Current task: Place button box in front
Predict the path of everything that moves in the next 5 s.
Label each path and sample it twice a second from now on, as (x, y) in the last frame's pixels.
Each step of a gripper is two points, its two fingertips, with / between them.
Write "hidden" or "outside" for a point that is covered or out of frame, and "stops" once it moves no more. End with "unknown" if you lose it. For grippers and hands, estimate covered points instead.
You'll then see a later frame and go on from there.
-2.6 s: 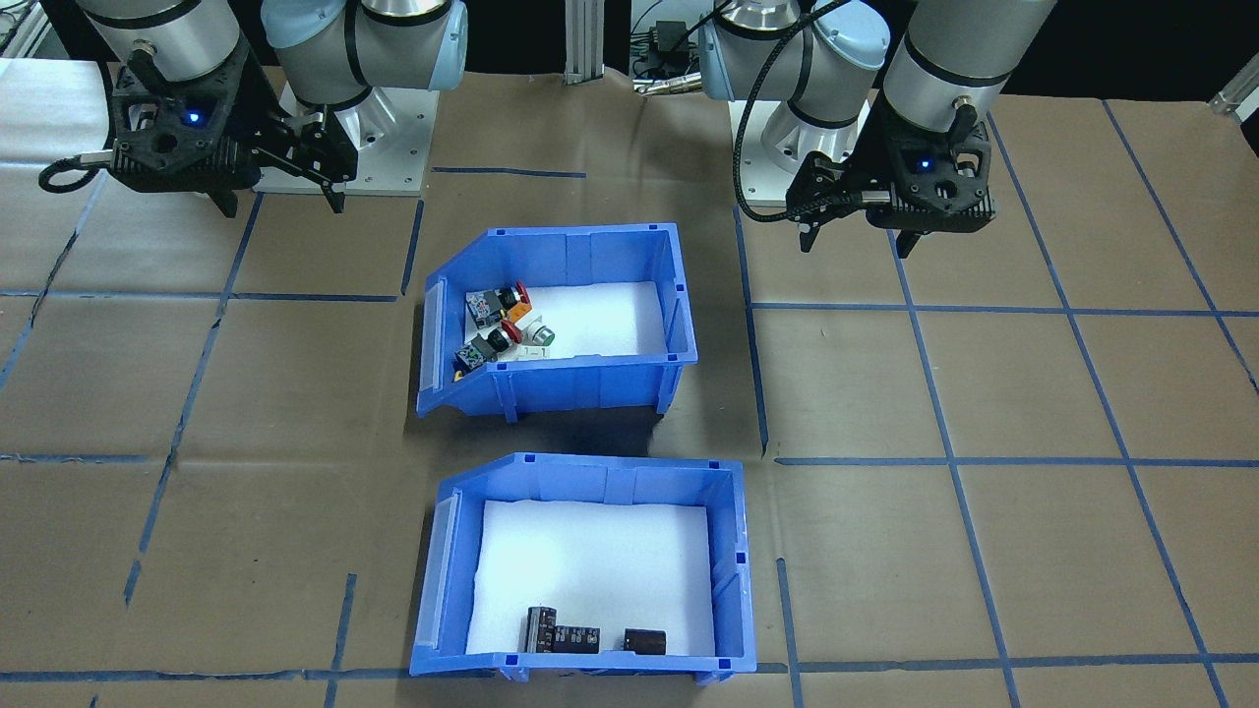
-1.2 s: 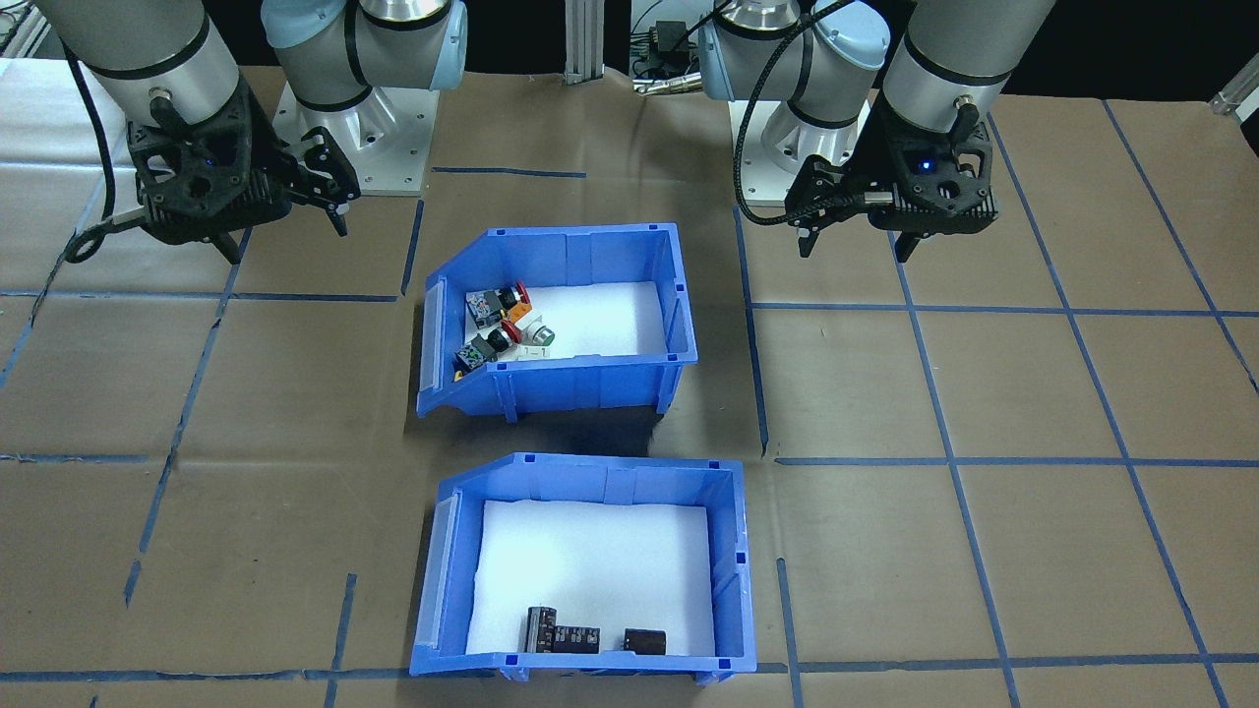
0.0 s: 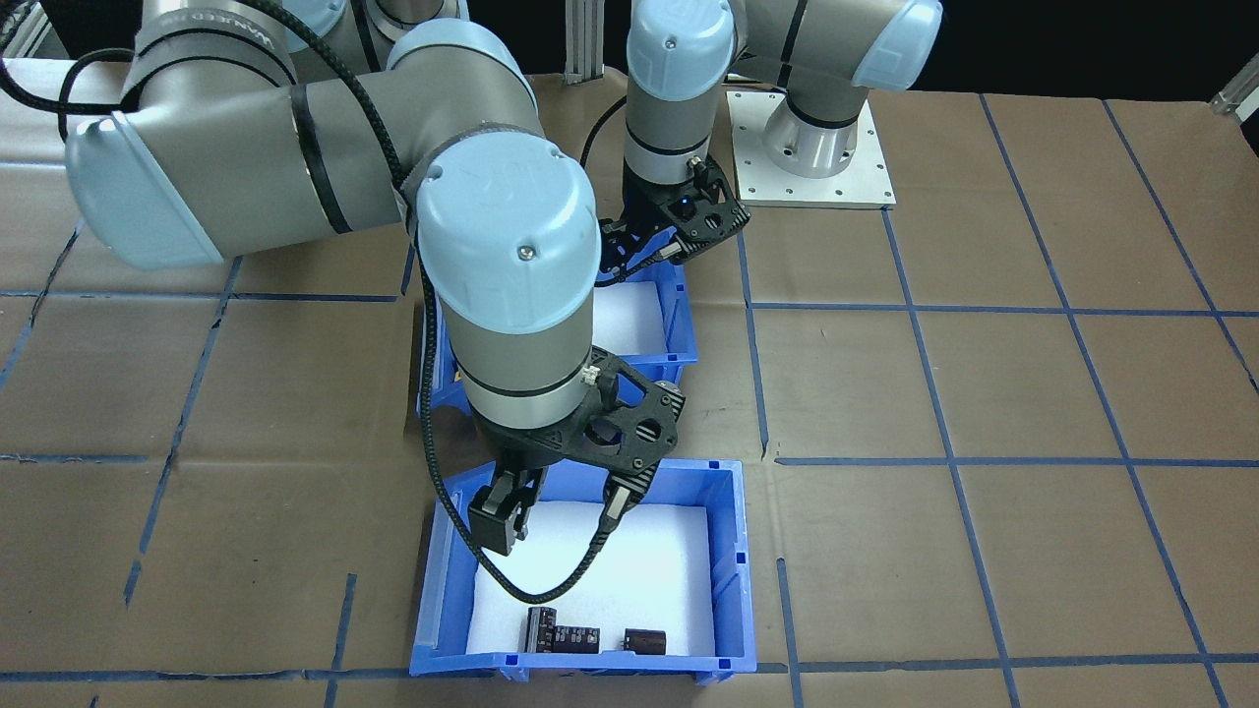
blue bin with push buttons: (559, 321) (559, 321) (559, 321) (559, 321) (561, 322) (574, 329) (582, 351) (574, 423) (565, 495) (558, 553) (557, 561)
blue bin with black capacitors: (584, 566) (584, 566) (584, 566) (584, 566) (576, 571) (520, 597) (454, 603) (351, 542) (248, 481) (172, 417) (193, 350)
left gripper: (492, 551)/(586, 478) (559, 547)/(612, 485) (622, 542)/(635, 492) (622, 531)/(630, 497) (614, 525)/(618, 505) (564, 551)/(569, 530) (497, 554)/(503, 533) (375, 487)/(382, 469) (253, 419)/(262, 405) (167, 348)/(176, 337) (206, 276)/(214, 264)
right gripper: (608, 279)/(683, 242) (604, 265)/(643, 222) (600, 252)/(606, 206) (599, 254)/(603, 226) (600, 257)/(602, 244) (612, 266)/(614, 254) (621, 291)/(623, 278) (618, 364)/(621, 350) (614, 436)/(619, 422) (611, 496)/(617, 481) (606, 508)/(612, 492)

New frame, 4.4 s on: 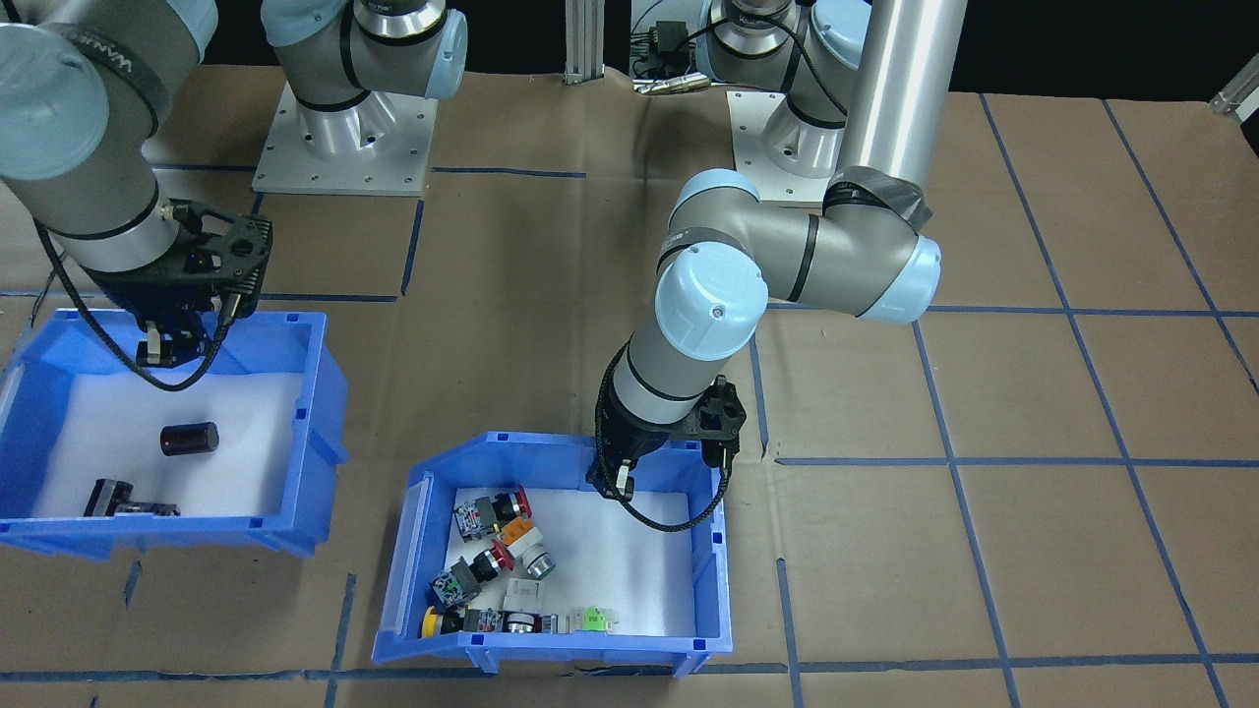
blue bin with black capacitors: (167, 433) (189, 359) (206, 338) (224, 323) (246, 309) (300, 301) (353, 292) (408, 283) (457, 280) (489, 287) (517, 293)
left gripper: (157, 366)/(167, 354) (200, 285)/(208, 273) (218, 264)/(225, 253) (233, 250)/(240, 240) (255, 237)/(261, 227) (314, 229)/(319, 219) (373, 221)/(377, 211) (435, 217)/(438, 207) (487, 219)/(489, 208) (516, 227)/(516, 215) (537, 234)/(539, 218)
right gripper: (612, 494)/(618, 478) (606, 506)/(612, 490) (607, 509)/(612, 493) (607, 510)/(613, 494) (613, 500)/(625, 483) (643, 428)/(699, 400) (673, 355)/(773, 317) (713, 285)/(821, 266) (749, 236)/(850, 241) (765, 231)/(862, 240) (779, 226)/(873, 238)

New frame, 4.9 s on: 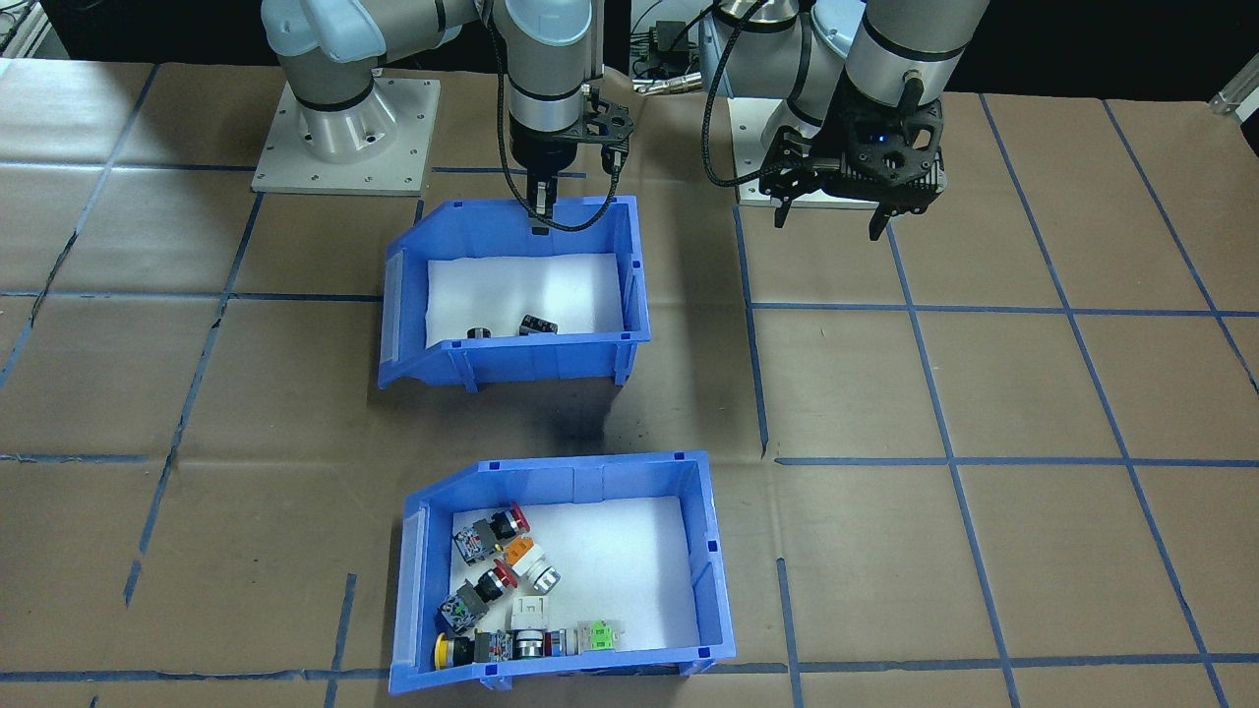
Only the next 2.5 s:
left gripper: (541, 234)/(541, 220) (510, 233)/(521, 202) (478, 232)/(502, 184) (366, 238)/(434, 199) (279, 241)/(379, 219) (250, 237)/(354, 234)

